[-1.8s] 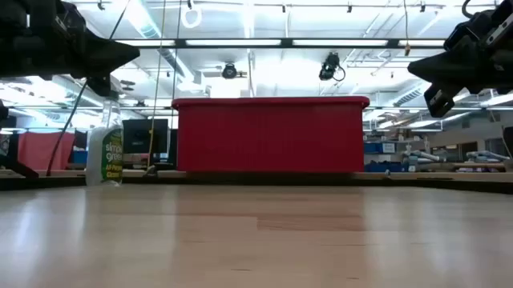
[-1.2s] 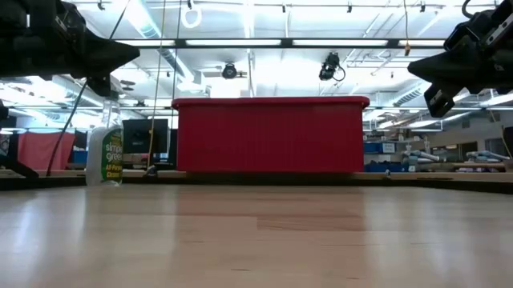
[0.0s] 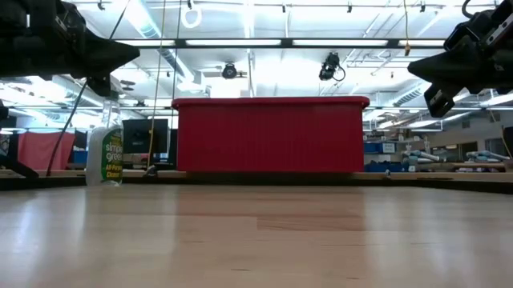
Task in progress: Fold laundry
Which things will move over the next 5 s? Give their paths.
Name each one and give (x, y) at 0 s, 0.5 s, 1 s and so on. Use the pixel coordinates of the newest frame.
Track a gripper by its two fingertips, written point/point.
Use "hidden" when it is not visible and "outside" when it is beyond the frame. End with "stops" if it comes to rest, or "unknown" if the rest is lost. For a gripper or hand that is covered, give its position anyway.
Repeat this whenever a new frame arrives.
robot's left gripper: (139, 52)/(138, 50) (139, 52)/(138, 50) (139, 51)/(139, 49) (143, 61)/(143, 59) (157, 88)/(157, 86) (188, 69)/(188, 68) (213, 78)/(220, 70) (237, 97)/(245, 91) (240, 124)/(248, 121) (238, 126)/(245, 123) (236, 139)/(244, 138)
robot's right gripper: (409, 70)/(408, 72) (409, 70)/(408, 72) (409, 70)/(408, 72) (406, 70)/(405, 71) (424, 88)/(425, 89) (397, 99)/(398, 100) (376, 103)/(377, 104) (351, 100)/(352, 102) (332, 101)/(345, 113) (324, 100)/(338, 112) (311, 85)/(324, 97)

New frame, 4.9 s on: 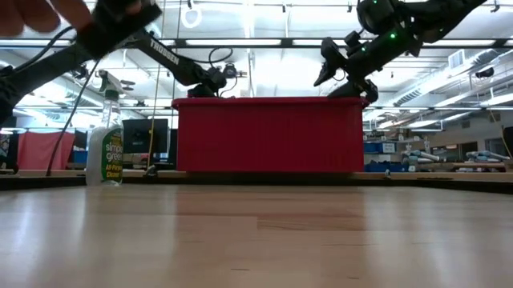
dark blue shorts: hidden hidden hidden (256, 90) (250, 69) (248, 83) (253, 131) (254, 163) (252, 166) (251, 167) (273, 166)
robot's left gripper: (235, 134)/(243, 133) (237, 154)/(241, 154) (243, 120)/(243, 120) (247, 57)/(247, 57) (243, 19)/(243, 19) (232, 27)/(232, 27) (245, 98)/(245, 98) (241, 100)/(252, 90) (203, 137)/(215, 133) (176, 192)/(187, 188) (223, 159)/(224, 159)
robot's right gripper: (313, 86)/(326, 98) (307, 89)/(320, 101) (312, 93)/(319, 100) (307, 90)/(308, 91) (297, 79)/(297, 79) (288, 66)/(288, 66) (336, 124)/(338, 126) (338, 124)/(342, 128) (363, 150)/(368, 152) (378, 166)/(384, 168) (358, 157)/(359, 158)

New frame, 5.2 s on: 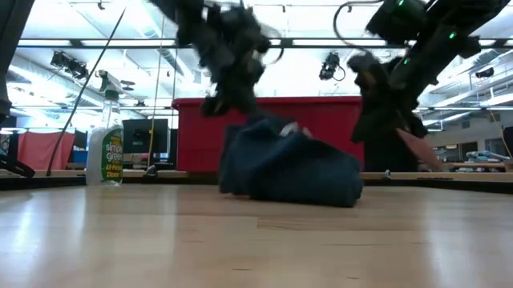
dark blue shorts: (287, 166) (287, 159) (287, 152) (287, 146) (278, 146) (269, 148) (259, 144) (269, 125) (291, 127) (311, 113) (334, 98)
robot's left gripper: (259, 109)/(260, 109) (283, 53)/(284, 53) (280, 55)/(280, 55) (252, 62)/(252, 61) (243, 61)/(243, 60) (231, 55)/(231, 54) (209, 75)/(209, 75) (235, 25)/(236, 24) (228, 75)/(228, 75) (251, 45)/(251, 45) outside
robot's right gripper: (352, 140)/(352, 140) (348, 75)/(349, 77) (330, 99)/(345, 112) (331, 126)/(342, 143) (298, 146)/(303, 158) (270, 142)/(268, 157) (264, 118)/(264, 119) (315, 61)/(315, 61) (365, 102)/(365, 103) (358, 21)/(358, 22) outside

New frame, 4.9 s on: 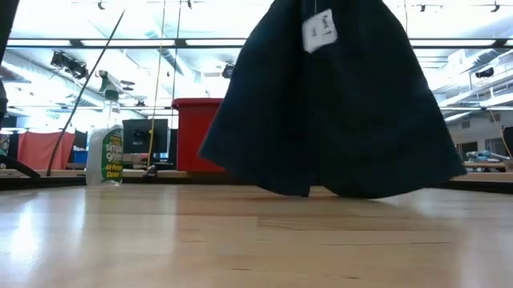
dark blue shorts: (330, 96) (349, 104) (321, 135) (294, 167) (296, 180) (297, 182) (307, 189) (320, 197) (308, 197) (285, 197) (274, 198)
robot's left gripper: outside (258, 24)/(258, 24) (259, 48)/(259, 48) (235, 105)/(239, 96) (247, 113)/(245, 102) (306, 141)/(307, 129) (319, 190)/(322, 177) (281, 156)/(269, 135) (236, 147)/(225, 145) (303, 103)/(300, 95) (257, 94)/(253, 83)
robot's right gripper: outside outside (390, 70)/(390, 71) (447, 116)/(446, 132) (389, 156)/(399, 165) (384, 196)/(397, 201) (380, 198)/(395, 206) (379, 194)/(394, 201) (353, 131)/(366, 142) (399, 208)/(412, 211) (371, 156)/(380, 162)

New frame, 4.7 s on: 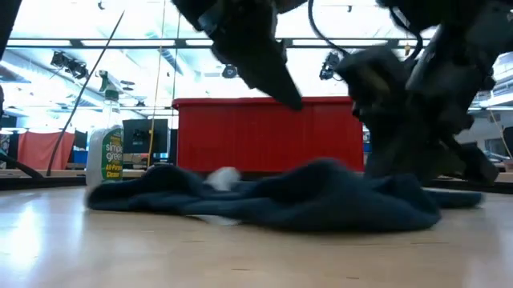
dark blue shorts: (277, 198) (273, 197) (269, 196) (279, 196) (305, 197) (305, 197) (305, 197) (305, 197) (301, 199) (294, 202) (248, 140)
robot's left gripper: (296, 108)/(292, 101) (269, 113)/(269, 103) (321, 102)/(336, 81) (213, 83)/(224, 73) outside (279, 56)/(282, 28) (235, 78)/(215, 50) (310, 112)/(292, 79) (321, 204)/(317, 206) (291, 223)/(291, 223) (252, 22)/(252, 20)
robot's right gripper: (363, 190)/(376, 201) (381, 140)/(386, 145) (406, 179)/(405, 179) (459, 193)/(454, 199) (423, 91)/(418, 105) (399, 87)/(401, 98) (448, 135)/(442, 141) outside/(482, 165) outside/(472, 169) outside/(485, 223) (468, 93)/(467, 94)

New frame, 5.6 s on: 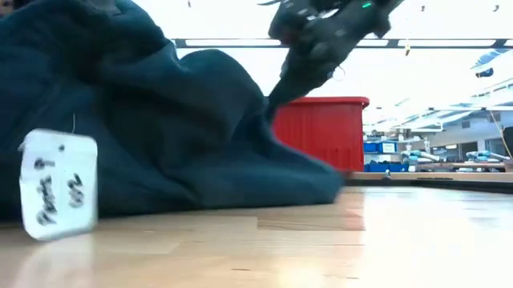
dark blue shorts: (128, 128) (81, 165) (69, 176) (68, 178) (94, 181) (125, 185) (144, 191) (144, 191) (144, 191) (144, 191) (131, 171)
robot's left gripper: (115, 26)/(115, 25) outside outside outside (27, 67)/(42, 60) (65, 169)/(81, 155) (4, 146)/(15, 132) (40, 120)/(47, 113) (62, 174)/(67, 169) (50, 171)/(50, 170) (64, 110)/(65, 108)
robot's right gripper: (261, 109)/(261, 110) (193, 146)/(193, 146) (182, 141)/(188, 146) (198, 151)/(201, 160) (231, 196)/(235, 198) (313, 167)/(314, 168) (317, 124)/(318, 127) (281, 174)/(281, 174) (278, 178)/(279, 181) (284, 190)/(284, 190) (273, 148)/(274, 148)

